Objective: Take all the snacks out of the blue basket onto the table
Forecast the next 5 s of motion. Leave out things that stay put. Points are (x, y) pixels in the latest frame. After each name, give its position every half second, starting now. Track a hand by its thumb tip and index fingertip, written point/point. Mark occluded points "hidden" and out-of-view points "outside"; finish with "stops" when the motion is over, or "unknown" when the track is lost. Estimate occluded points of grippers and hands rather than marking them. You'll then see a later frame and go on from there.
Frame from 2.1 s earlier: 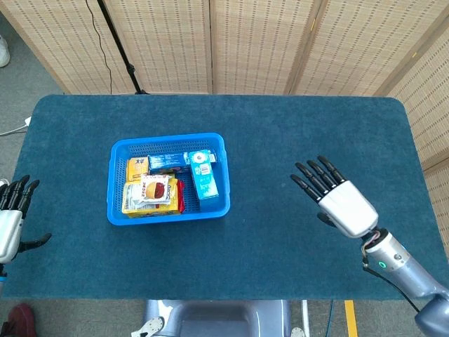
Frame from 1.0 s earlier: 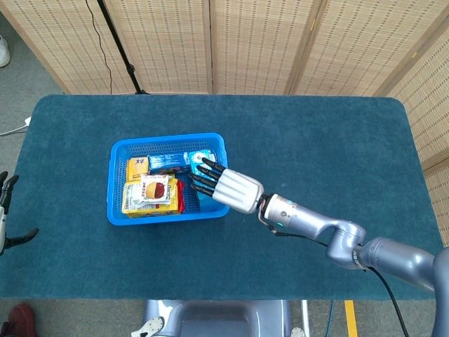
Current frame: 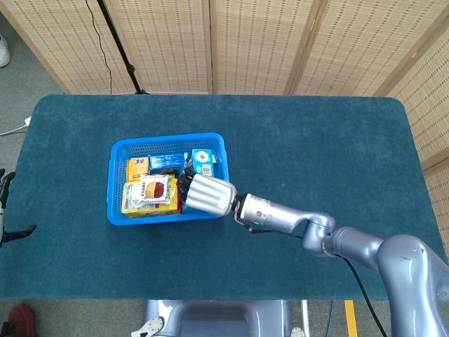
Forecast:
light blue cookie box: (199, 178) (232, 127) (302, 132) (286, 154) (250, 171) (260, 173) stops
left robot hand: (36, 225)/(15, 173) (39, 227)/(19, 175) (39, 230)/(20, 177) (40, 230)/(21, 177) (49, 225)/(36, 172) (90, 214)/(96, 161) (124, 208)/(138, 159) (145, 208)/(161, 161) (158, 206)/(174, 160) (155, 205)/(170, 168) (152, 196)/(163, 168)
right robot hand: (208, 201)/(182, 193) (242, 158)/(216, 145) (303, 156)/(290, 132) (294, 176)/(285, 146) (283, 206)/(269, 159) (334, 232)/(328, 182) (356, 243)/(357, 194) (359, 243)/(362, 193) (360, 241)/(364, 191) stops

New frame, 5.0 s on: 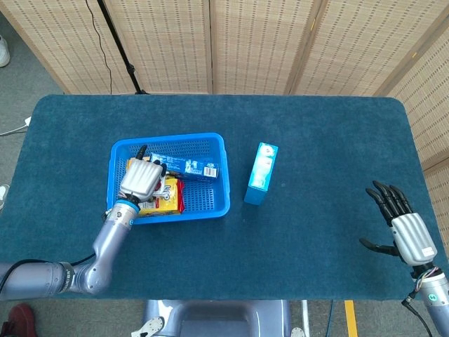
small white snack packet: (152, 185) (126, 170) (78, 174) (95, 198) stops
long dark blue cookie box: (184, 167) (184, 167) (184, 167) (184, 167) (184, 167) (184, 167) (183, 168) (168, 165) (128, 150) (81, 147) (62, 176)
left robot hand: (154, 197)/(165, 168) (128, 185)/(135, 157) (84, 188)/(85, 162) (96, 197)/(98, 150) (136, 188)/(149, 140) (151, 187)/(166, 143) (156, 183)/(168, 149) (142, 176)/(149, 150) (107, 162)/(108, 137) (64, 159)/(60, 137) (76, 177)/(73, 126)
right robot hand: (360, 239)/(366, 190) (359, 241)/(364, 191) (357, 242)/(363, 192) (357, 242)/(363, 192) (360, 240)/(365, 190) (360, 239)/(366, 189) (359, 238)/(365, 188) (358, 239)/(363, 188) (355, 242)/(359, 192) (351, 246)/(354, 195) (352, 246)/(354, 195)

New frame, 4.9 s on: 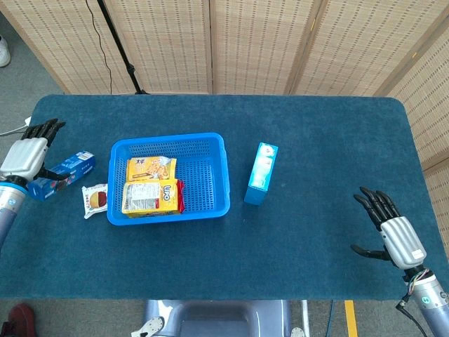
long dark blue cookie box: (62, 176) hidden (62, 192) stops
yellow and red Lipo bag: (153, 197) (153, 197) (153, 197) (156, 196) (156, 187) (158, 177) (173, 211) (170, 251) (166, 249) stops
left robot hand: (69, 175)/(65, 123) (115, 194)/(126, 144) (139, 213)/(154, 168) (144, 212)/(160, 168) (146, 201)/(156, 167) (145, 193)/(157, 158) (160, 224)/(179, 187) (159, 250)/(191, 208) (146, 199)/(165, 151) (151, 190)/(166, 145) (153, 191)/(166, 149)
right robot hand: (351, 246)/(354, 195) (352, 245)/(355, 194) (354, 242)/(358, 192) (353, 242)/(357, 192) (352, 243)/(355, 192) (351, 244)/(355, 193) (352, 244)/(356, 193) (354, 244)/(357, 192) (354, 243)/(358, 192) (355, 241)/(359, 190) (355, 239)/(360, 189)

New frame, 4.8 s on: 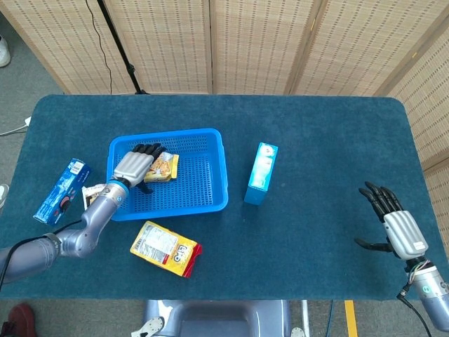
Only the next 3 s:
yellow cracker pack: (153, 167) (153, 166) (154, 171) (164, 166) (212, 214) (232, 243) (229, 249)
left robot hand: (152, 192)/(165, 148) (154, 191)/(167, 150) (152, 185)/(162, 152) (163, 182)/(173, 147) (194, 231)/(227, 198) (215, 255)/(254, 220) (181, 238)/(218, 191)

